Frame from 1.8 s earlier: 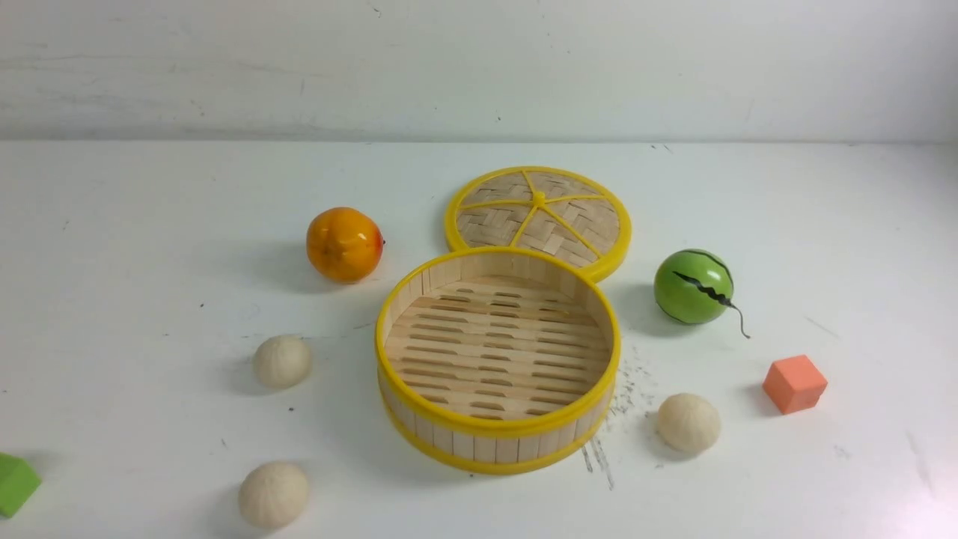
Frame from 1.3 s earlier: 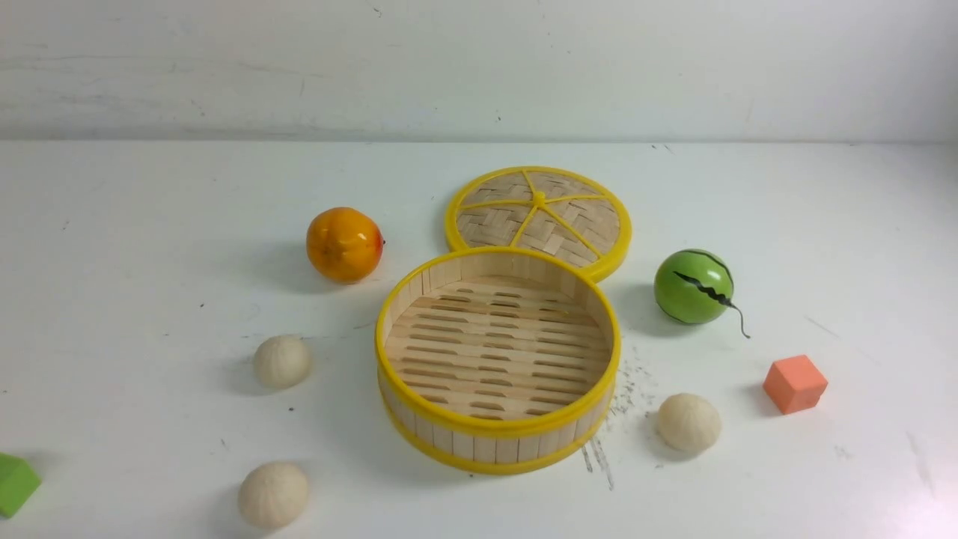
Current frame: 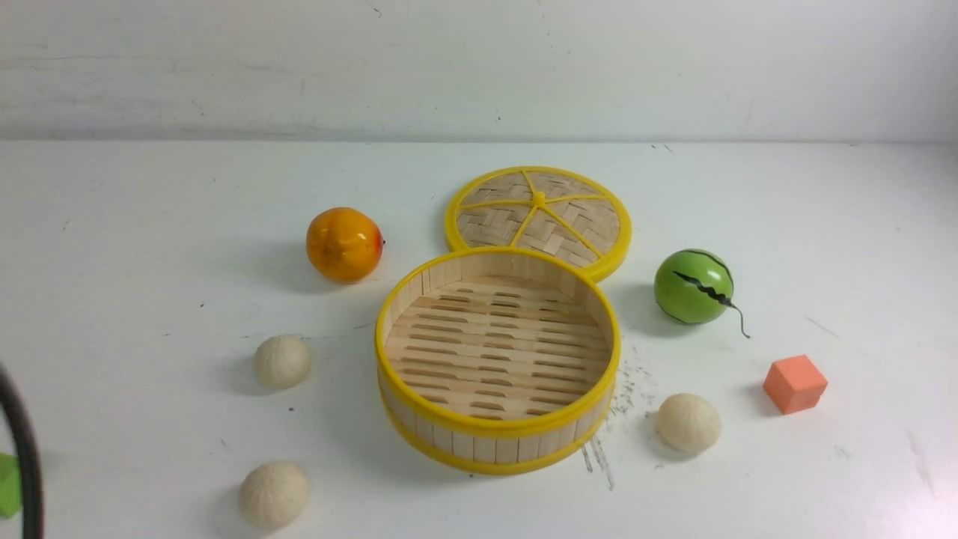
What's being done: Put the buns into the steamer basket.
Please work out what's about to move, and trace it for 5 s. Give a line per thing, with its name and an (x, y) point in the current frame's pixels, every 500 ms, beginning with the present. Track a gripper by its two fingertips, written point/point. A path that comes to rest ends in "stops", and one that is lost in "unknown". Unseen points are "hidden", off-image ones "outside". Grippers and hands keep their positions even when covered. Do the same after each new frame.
white bun: (281, 361) (281, 361) (281, 361) (281, 361) (352, 287) (436, 274) (499, 321) stops
robot's left gripper: outside (107, 314)/(110, 314) (244, 323)/(306, 328) (259, 344)/(310, 342) (295, 324)/(296, 324) (499, 235)/(500, 235) (498, 304)/(541, 312) (424, 165)/(491, 180) (245, 246)/(323, 263) (241, 457)/(311, 462) (272, 487)/(335, 497)

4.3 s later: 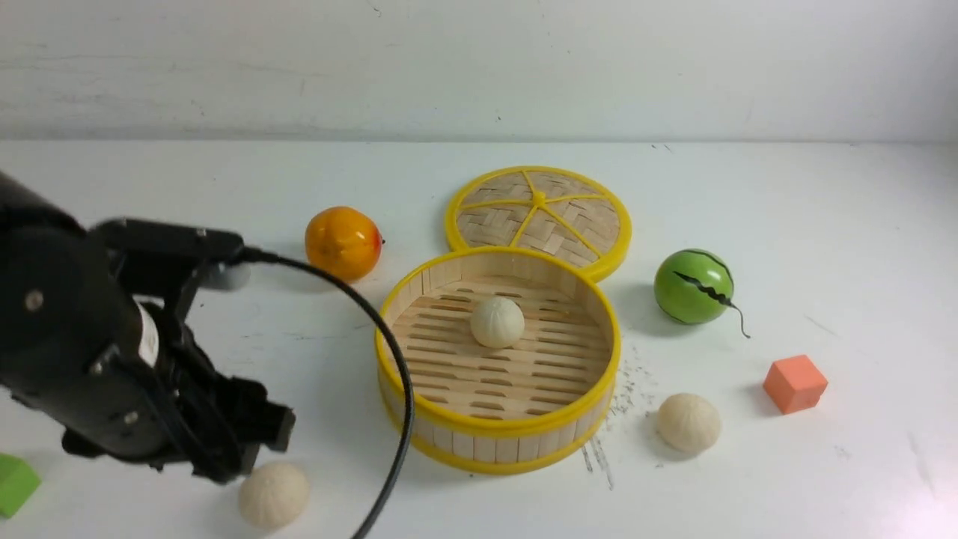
white bun: (274, 494) (270, 497) (273, 493) (276, 479) (393, 331) (428, 350) (436, 369) stops
robot's left gripper: (191, 429)/(268, 437) (271, 478)/(335, 487) (281, 475)/(336, 485) (298, 470)/(299, 470) (397, 270)/(398, 270) (437, 353)/(462, 355) (396, 241)/(466, 248) (175, 142)/(190, 143) (57, 403)/(57, 403) (36, 452)/(37, 452) (34, 448)/(37, 449)

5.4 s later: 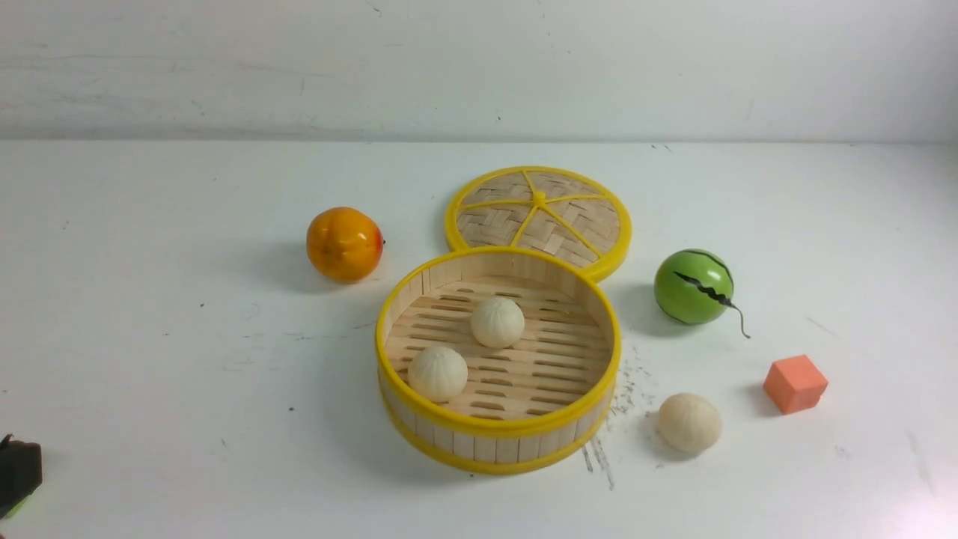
white bun: (687, 422) (687, 422) (688, 421) (690, 419) (545, 316) (543, 374) (570, 369) (565, 376) stops
robot's left gripper: (34, 448)/(37, 449) (30, 459)/(36, 460) (30, 469)/(39, 471) (28, 476)/(37, 478) (23, 475)/(32, 476) (16, 491)/(29, 494) stops
robot's right gripper: outside (794, 409)/(795, 407) (668, 398)/(717, 376) (673, 415)/(686, 408) (533, 304)/(537, 301) (510, 386)/(549, 363) (565, 204)/(598, 187) (876, 183)/(876, 183) (890, 356)/(892, 355) (864, 365)/(864, 365) outside

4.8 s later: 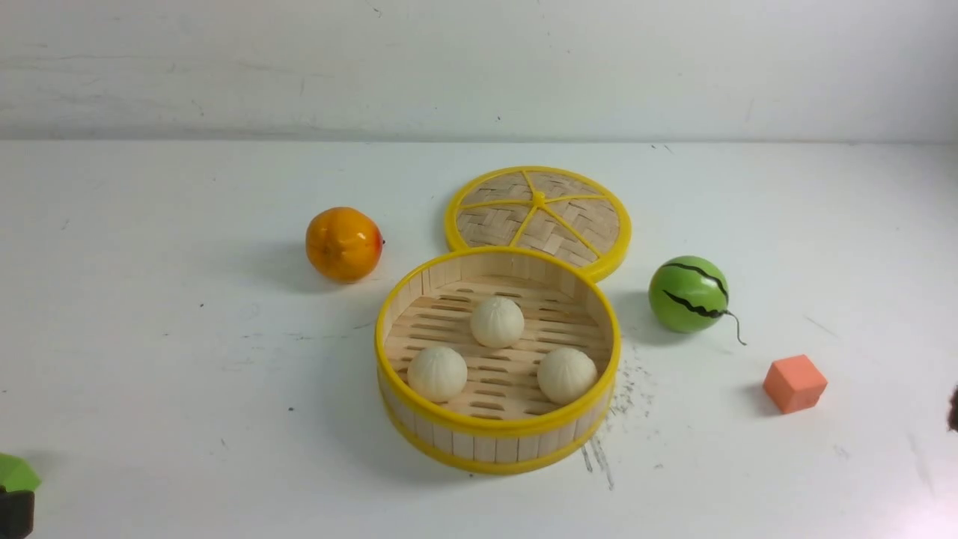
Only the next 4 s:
robot's left gripper: (11, 493)/(33, 498) (9, 494)/(33, 499) (8, 495)/(34, 500) (7, 495)/(35, 500) (20, 487)/(42, 486) outside outside stops
robot's right gripper: (956, 398)/(956, 398) outside outside stops

